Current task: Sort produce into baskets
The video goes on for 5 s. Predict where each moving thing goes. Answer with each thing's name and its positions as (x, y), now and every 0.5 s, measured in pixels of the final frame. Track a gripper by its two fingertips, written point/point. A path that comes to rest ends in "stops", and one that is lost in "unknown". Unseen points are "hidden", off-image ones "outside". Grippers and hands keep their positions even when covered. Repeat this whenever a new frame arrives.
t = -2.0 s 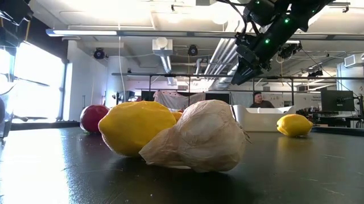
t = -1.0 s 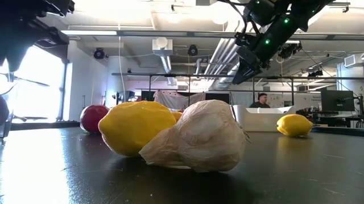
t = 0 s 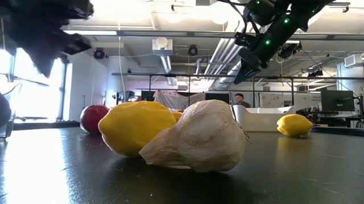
left gripper: (48, 78)/(66, 63) (141, 62)/(122, 64) (158, 61)/(135, 71) (159, 63)/(135, 73) (160, 65)/(136, 74) (160, 67)/(136, 75) (161, 67)/(136, 75) (161, 68)/(136, 75) (161, 68)/(136, 75) (161, 69)/(136, 76) (161, 71)/(134, 78)
right gripper: (234, 83)/(237, 84) (227, 79)/(231, 81) (213, 68)/(218, 70) (187, 84)/(186, 82) (161, 100)/(153, 94) (140, 113)/(127, 104) outside outside outside outside outside

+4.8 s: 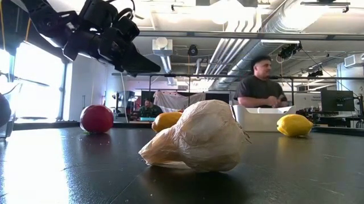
white garlic bulb: hidden hidden hidden hidden hidden hidden (278, 102) (270, 101) hidden hidden hidden
left gripper: (161, 70)/(135, 77) (160, 73)/(133, 79) (158, 77)/(129, 82) (155, 82)/(125, 84) stops
right gripper: outside outside outside (291, 113)/(315, 114) (293, 124)/(309, 126) (288, 117)/(298, 117) (271, 101)/(281, 99) (265, 105)/(274, 103) (268, 115)/(277, 115) (256, 102)/(266, 101) (225, 96)/(231, 97)

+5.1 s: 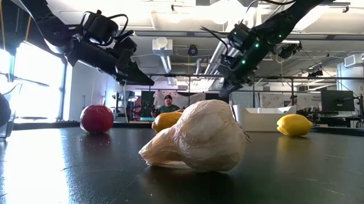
red tomato: (181, 118) (181, 118) (181, 118) hidden hidden (173, 91) (154, 68) (100, 17) (38, 25) (1, 45) hidden
left gripper: (154, 84)/(123, 86) (155, 82)/(125, 86) (155, 82)/(125, 86) (155, 82)/(125, 86) (155, 83)/(125, 86) (151, 78)/(118, 82) (147, 62)/(118, 68) (137, 33)/(114, 51) (126, 25)/(105, 44) (120, 26)/(97, 44) (119, 27)/(94, 48)
right gripper: (219, 96)/(224, 97) (199, 85)/(203, 87) (177, 97)/(188, 99) (172, 114)/(185, 115) (173, 117)/(184, 117) (165, 91)/(183, 99) (143, 56)/(167, 75) (86, 12)/(111, 24) (31, 19)/(45, 33) (0, 40)/(3, 56) (0, 53)/(0, 64)

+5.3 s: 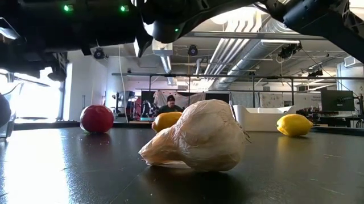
left gripper: (119, 27)/(94, 48) (119, 27)/(94, 48) (119, 27)/(94, 48) (119, 27)/(94, 48) (119, 27)/(95, 48) (119, 27)/(96, 48) (119, 27)/(98, 48) (119, 26)/(101, 48) (119, 24)/(107, 45) (119, 23)/(106, 48) (119, 24)/(106, 49)
right gripper: (0, 61)/(0, 71) (0, 59)/(0, 69) (0, 52)/(0, 63) (0, 54)/(0, 64) (0, 59)/(0, 69) (0, 74)/(0, 82) (0, 81)/(0, 89) (0, 77)/(0, 87) (0, 63)/(0, 78) (0, 44)/(0, 59) (13, 45)/(39, 59)

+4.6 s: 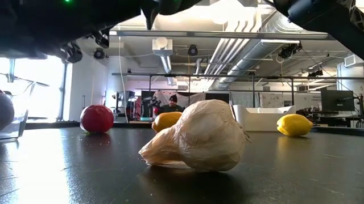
orange-yellow oblong fruit: (171, 123) (171, 123) (171, 123) (171, 123) (171, 123) (171, 123) (171, 123) (171, 123) (229, 91) (287, 59) (334, 33)
left gripper: (119, 23)/(106, 48) (119, 24)/(106, 50) (120, 27)/(106, 52) (121, 33)/(105, 56) (120, 48)/(101, 66) (119, 67)/(95, 76) (119, 74)/(93, 78) stops
right gripper: (0, 40)/(0, 56) (16, 46)/(49, 60) (83, 49)/(96, 57) (134, 54)/(133, 58) (183, 64)/(187, 68) (199, 80)/(203, 83) (180, 86)/(185, 88) (166, 111)/(172, 111) (226, 82)/(220, 81) (286, 53)/(267, 51) (334, 29)/(305, 27)

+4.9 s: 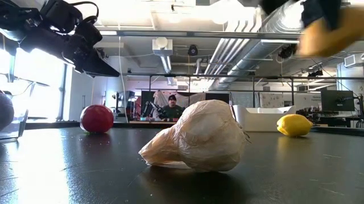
left gripper: (120, 75)/(94, 78) (121, 73)/(94, 77) (121, 72)/(95, 76) (122, 71)/(95, 75) (122, 71)/(95, 75) (121, 69)/(93, 69) (116, 71)/(95, 67) (103, 98)/(105, 94) (103, 115)/(107, 111) (102, 119)/(105, 116) (112, 114)/(112, 113)
right gripper: (334, 29)/(305, 27) outside outside outside outside outside (245, 96)/(249, 97) (227, 85)/(230, 88) (228, 86)/(231, 89) (229, 88)/(232, 90) (225, 84)/(229, 88)

